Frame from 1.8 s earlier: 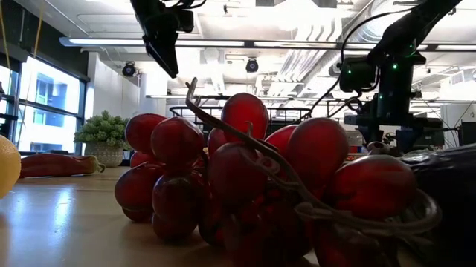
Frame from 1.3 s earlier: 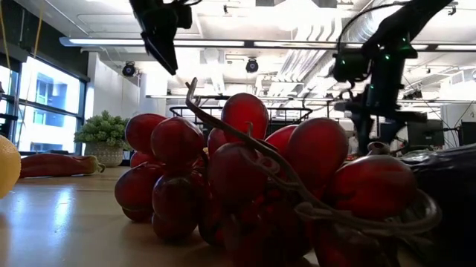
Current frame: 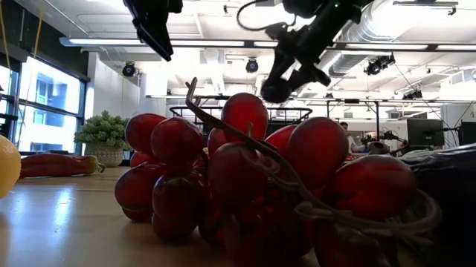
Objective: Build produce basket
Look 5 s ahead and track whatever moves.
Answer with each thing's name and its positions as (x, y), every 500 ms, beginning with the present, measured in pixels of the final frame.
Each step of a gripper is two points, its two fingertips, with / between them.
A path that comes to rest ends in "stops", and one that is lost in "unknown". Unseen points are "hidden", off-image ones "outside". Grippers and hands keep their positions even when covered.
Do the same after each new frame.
dark round fruit: (276, 90) (275, 100) hidden hidden hidden hidden hidden hidden hidden hidden hidden
yellow lemon: (1, 167) (1, 167) (1, 167) (1, 167) (1, 167) (1, 167) (1, 167) (1, 167) (1, 167) (1, 164) (72, 125)
robot's left gripper: (169, 59)/(171, 55) (168, 60)/(170, 56) (167, 60)/(169, 57) (161, 60)/(158, 51) (159, 39)/(142, 21) (146, 58)/(111, 37) (110, 68)/(40, 45) (71, 116)/outside (48, 185)/outside (32, 194)/outside (96, 145)/(60, 143)
robot's right gripper: (268, 87)/(279, 96) (265, 100)/(277, 109) (258, 91)/(276, 105) (252, 73)/(270, 88) (267, 63)/(286, 77) (274, 58)/(292, 72) stops

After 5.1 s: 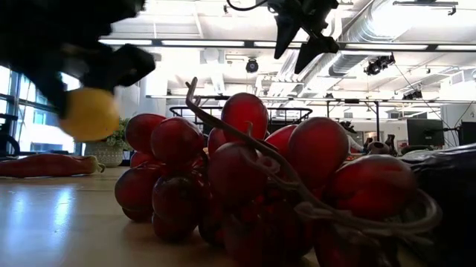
yellow lemon: (89, 115) (166, 92) (193, 82) (201, 93) (200, 129) (200, 139) stops
green lime: hidden hidden hidden hidden hidden hidden hidden hidden hidden (402, 145) (347, 103)
robot's left gripper: (120, 132)/(93, 131) (179, 96)/(172, 96) (197, 86)/(195, 86) (205, 87)/(206, 88) (205, 103)/(206, 105) (205, 93)/(207, 95) (211, 67)/(213, 66) (209, 58)/(212, 56) (209, 58)/(212, 55) (205, 61)/(208, 60) (184, 62)/(188, 60)
robot's right gripper: (277, 59)/(295, 73) (278, 59)/(298, 73) (279, 60)/(302, 74) (312, 68)/(340, 74) (349, 65)/(385, 64) (389, 97)/(433, 89) (393, 135)/(433, 126) (400, 162)/(437, 153) (411, 171)/(436, 164) (394, 148)/(410, 145) (338, 97)/(351, 98)

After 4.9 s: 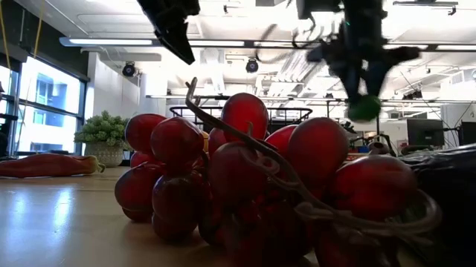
green lime: (364, 109) (282, 78) (250, 80) (241, 88) (223, 92) (212, 103) (213, 111) (204, 133) stops
robot's left gripper: (189, 63)/(192, 62) (168, 59)/(172, 56) (148, 58)/(150, 54) (150, 57)/(152, 52) (149, 57)/(151, 53) (142, 59)/(144, 52) (113, 87)/(114, 79) (83, 104)/(86, 99) (77, 103)/(84, 98) (61, 138)/(71, 138) (48, 161)/(60, 163)
robot's right gripper: (355, 108)/(369, 108) (277, 74)/(288, 79) (240, 71)/(248, 79) (240, 79)/(248, 88) (218, 84)/(226, 92) (210, 98)/(220, 105) (211, 102)/(221, 109) (212, 102)/(226, 113) (214, 97)/(226, 111) (223, 63)/(233, 78) (226, 57)/(236, 71)

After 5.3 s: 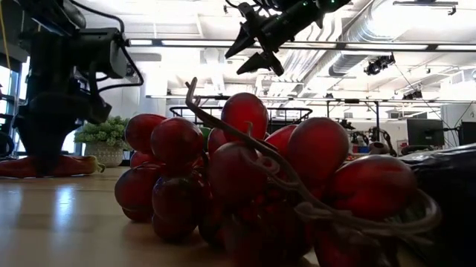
long red chili pepper: (48, 166) (59, 163) (105, 127) (151, 90) (197, 53) (211, 36) (213, 39) (235, 72) (260, 99) (276, 121) hidden
robot's left gripper: (43, 174)/(51, 175) (67, 174)/(68, 173) (123, 136)/(124, 133) (171, 82)/(172, 78) (201, 60)/(202, 56) (217, 40)/(218, 36) (217, 43)/(220, 36) (212, 49)/(219, 37) (207, 57)/(214, 47) (202, 65)/(208, 57) (200, 68)/(205, 61)
robot's right gripper: (226, 57)/(236, 72) (226, 57)/(236, 72) (225, 55)/(235, 70) (223, 42)/(230, 62) (216, 29)/(222, 51) (212, 22)/(216, 39) (214, 29)/(216, 35) (228, 61)/(231, 66) (255, 95)/(260, 97) (269, 114)/(274, 116) (268, 114)/(279, 119)

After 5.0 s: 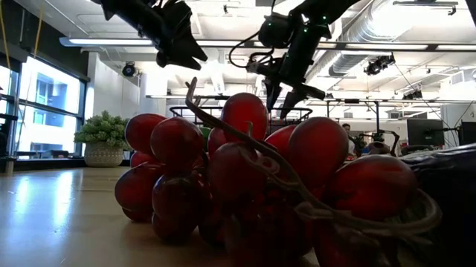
green cucumber: hidden hidden hidden hidden hidden hidden hidden hidden hidden (435, 151) (372, 108)
robot's left gripper: (200, 68)/(205, 61) (194, 73)/(198, 68) (182, 65)/(186, 60) (180, 63)/(184, 58) (180, 63)/(184, 58) (182, 61)/(186, 55) (185, 56)/(190, 51) (184, 57)/(190, 51) (184, 57)/(189, 52) (178, 63)/(183, 61) (170, 68)/(176, 67)
robot's right gripper: (268, 114)/(279, 119) (265, 106)/(278, 111) (264, 73)/(276, 82) (291, 73)/(307, 81) (354, 77)/(372, 79) (412, 87)/(437, 81) (451, 117)/outside (466, 158)/outside outside (436, 162)/(450, 161) (362, 102)/(372, 104)

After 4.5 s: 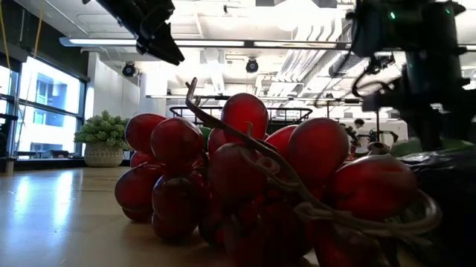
green cucumber: (435, 151) (372, 108) (313, 72) (276, 71) (269, 103) hidden hidden hidden hidden hidden hidden
robot's left gripper: (178, 63)/(183, 61) (170, 68)/(176, 67) (167, 68)/(175, 67) (168, 67)/(176, 66) (169, 72)/(176, 71) (169, 72)/(176, 72) (169, 73)/(176, 72) (169, 74)/(176, 73) (168, 80)/(173, 74) (176, 71)/(178, 59) (170, 57)/(172, 35)
robot's right gripper: (436, 162)/(450, 161) (362, 102)/(372, 104) (308, 80)/(315, 82) (275, 76)/(280, 79) (266, 109)/(272, 112) (266, 122)/(278, 126) (262, 111)/(278, 118) (256, 93)/(272, 100) (245, 79)/(264, 91) (258, 71)/(280, 85) (294, 58)/(315, 77)

